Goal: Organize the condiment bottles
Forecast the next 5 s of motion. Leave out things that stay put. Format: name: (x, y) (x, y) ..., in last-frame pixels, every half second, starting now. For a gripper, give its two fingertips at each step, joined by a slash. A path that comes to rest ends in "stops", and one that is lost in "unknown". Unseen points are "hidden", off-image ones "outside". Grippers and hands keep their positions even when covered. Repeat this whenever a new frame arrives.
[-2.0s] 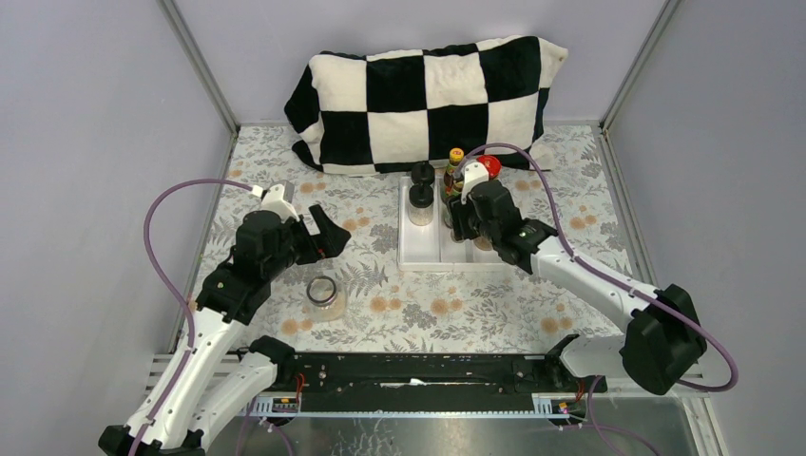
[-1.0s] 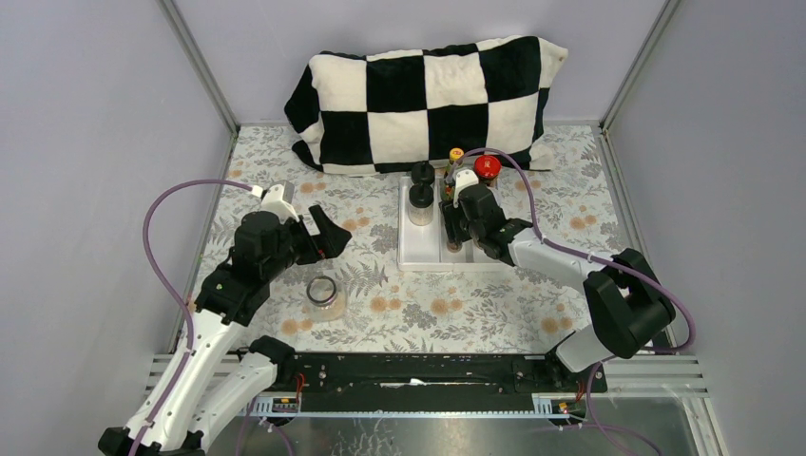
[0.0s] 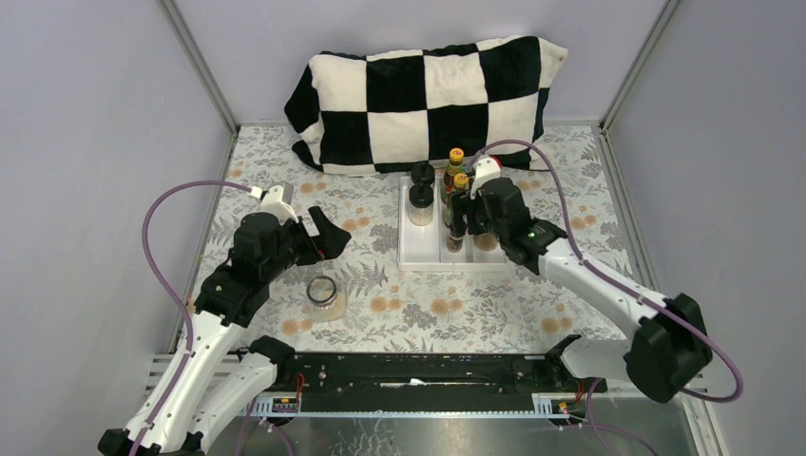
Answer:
robot's left gripper: (319, 239)/(351, 234) (318, 242)/(349, 235) (308, 251)/(338, 235) (296, 283)/(324, 257) (294, 301)/(321, 274) (299, 305)/(326, 278) (306, 312)/(329, 280) (313, 316)/(329, 280) (317, 313)/(330, 276) (318, 304)/(330, 267) (321, 298)/(332, 263)
robot's right gripper: (451, 216)/(478, 207) (438, 220)/(467, 203) (438, 227)/(467, 209) (439, 230)/(468, 213) (439, 237)/(467, 220) (439, 241)/(467, 224) (439, 242)/(467, 225) (441, 243)/(469, 226) (442, 245)/(470, 228) stops

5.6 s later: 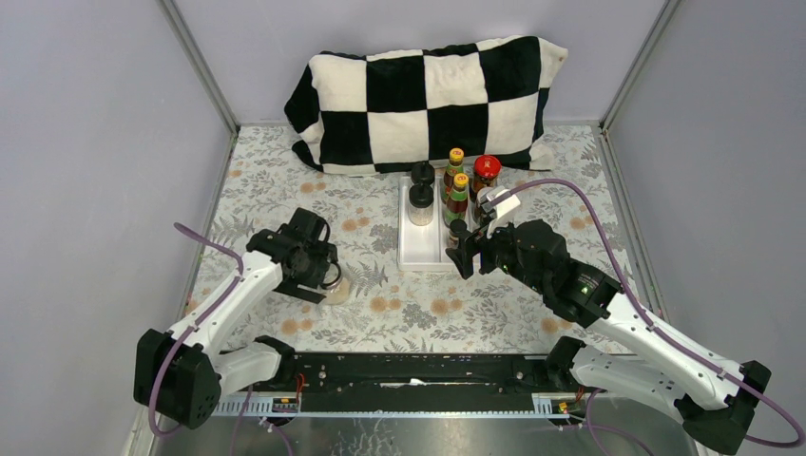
round glass jar with metal lid: (331, 282) (333, 278) (335, 272) stops
robot's left gripper: (324, 294)/(334, 262) (325, 292)/(336, 260) (325, 277)/(343, 252) (325, 275)/(344, 251) (327, 278)/(346, 252) (324, 285)/(347, 255) (303, 260)/(335, 239) (300, 248)/(338, 242) (316, 251)/(353, 254) (314, 257)/(351, 260) (310, 256)/(347, 257)

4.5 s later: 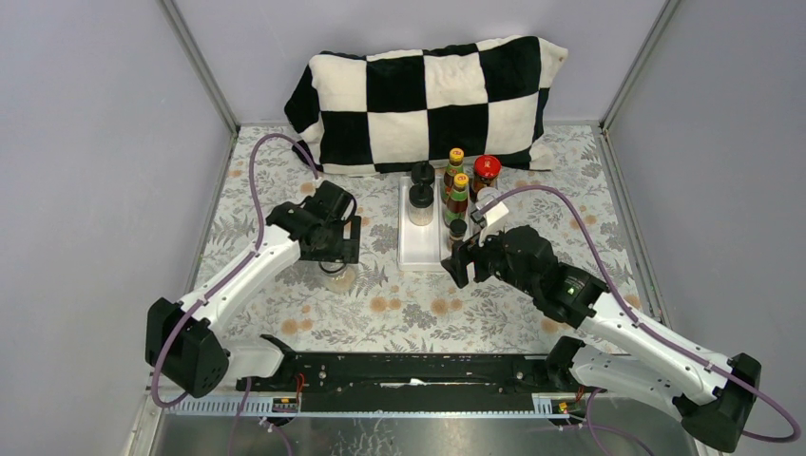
round glass jar with metal lid: (336, 270) (336, 270) (336, 270) (337, 270) (338, 270) (349, 257) (361, 245) (382, 233) (411, 237) (424, 239) (423, 238)
robot's left gripper: (314, 257)/(351, 260) (310, 256)/(347, 257) (311, 256)/(347, 258) (317, 257)/(346, 260) (321, 259)/(348, 261) (328, 257)/(355, 257) (341, 234)/(369, 232) (363, 220)/(392, 219) (401, 219)/(429, 219) (407, 224)/(435, 224) (406, 219)/(433, 217)
robot's right gripper: (441, 261)/(467, 244) (442, 262)/(468, 244) (442, 262)/(468, 244) (442, 262)/(468, 244) (442, 263)/(468, 245) (442, 263)/(468, 246) (444, 258)/(471, 241) (453, 250)/(482, 233) (462, 250)/(491, 234) stops

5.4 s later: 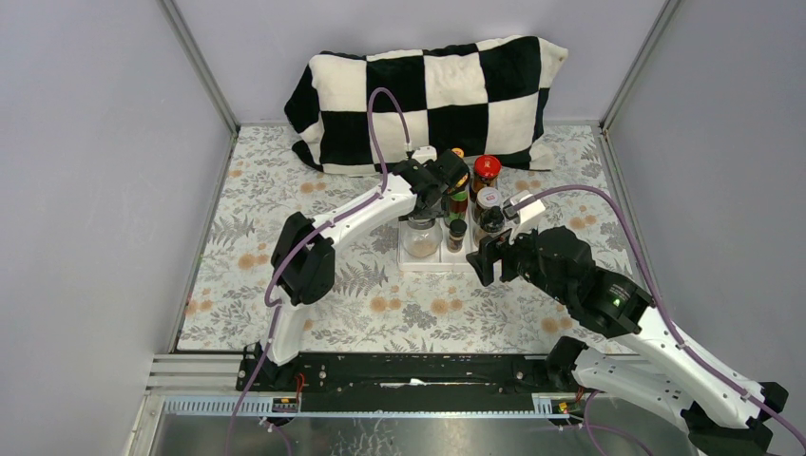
robot's left gripper: (407, 216)/(433, 213) (413, 212)/(435, 208) (421, 221)/(432, 219) (415, 224)/(442, 220) (376, 229)/(401, 222) (358, 239)/(391, 224) (360, 244)/(393, 228) (366, 241)/(398, 225) (371, 242)/(403, 227) (376, 245)/(407, 231) (379, 247)/(411, 234)
robot's right gripper: (466, 254)/(495, 238) (466, 255)/(495, 238) (466, 255)/(495, 238) (456, 257)/(486, 240) (423, 257)/(454, 239) (411, 227)/(440, 213) (411, 225)/(437, 213) (416, 233)/(441, 221) (418, 229)/(435, 221) (420, 231)/(434, 224) (413, 233)/(430, 224)

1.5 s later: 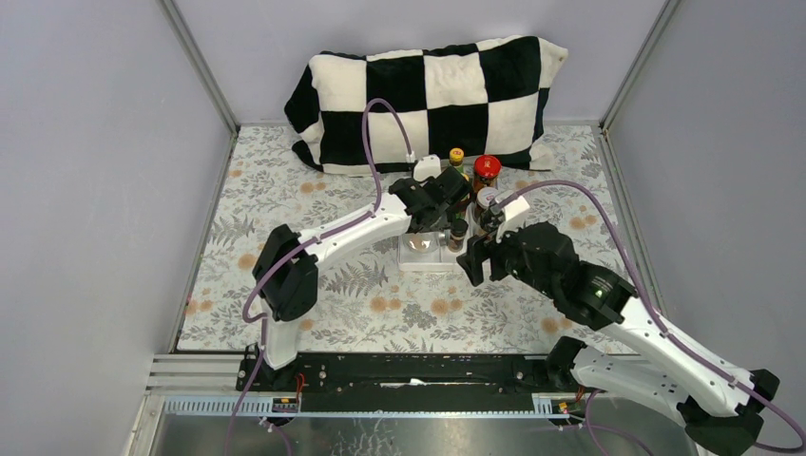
robot's left gripper: (415, 224)/(442, 220) (376, 229)/(401, 222) (358, 239)/(391, 224) (360, 244)/(393, 228) (366, 241)/(398, 225) (371, 242)/(403, 227) (376, 245)/(407, 231) (379, 247)/(411, 234) (394, 215)/(431, 220) (407, 222)/(439, 237) (405, 221)/(435, 239)
robot's right gripper: (456, 257)/(486, 240) (423, 257)/(454, 239) (411, 227)/(440, 213) (411, 225)/(437, 213) (416, 233)/(441, 221) (418, 229)/(435, 221) (420, 231)/(434, 224) (413, 233)/(430, 224) (439, 221)/(467, 206) (450, 237)/(481, 226) (447, 242)/(476, 231)

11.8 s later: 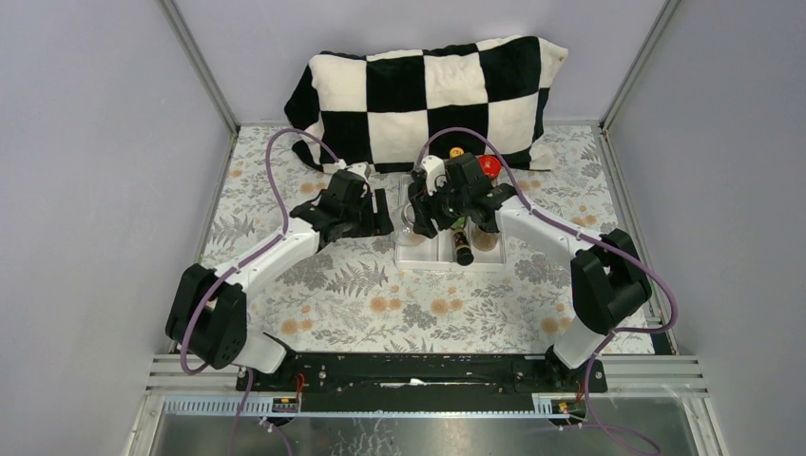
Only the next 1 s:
robot's left gripper: (366, 229)/(392, 227) (377, 239)/(400, 237) (378, 240)/(401, 238)

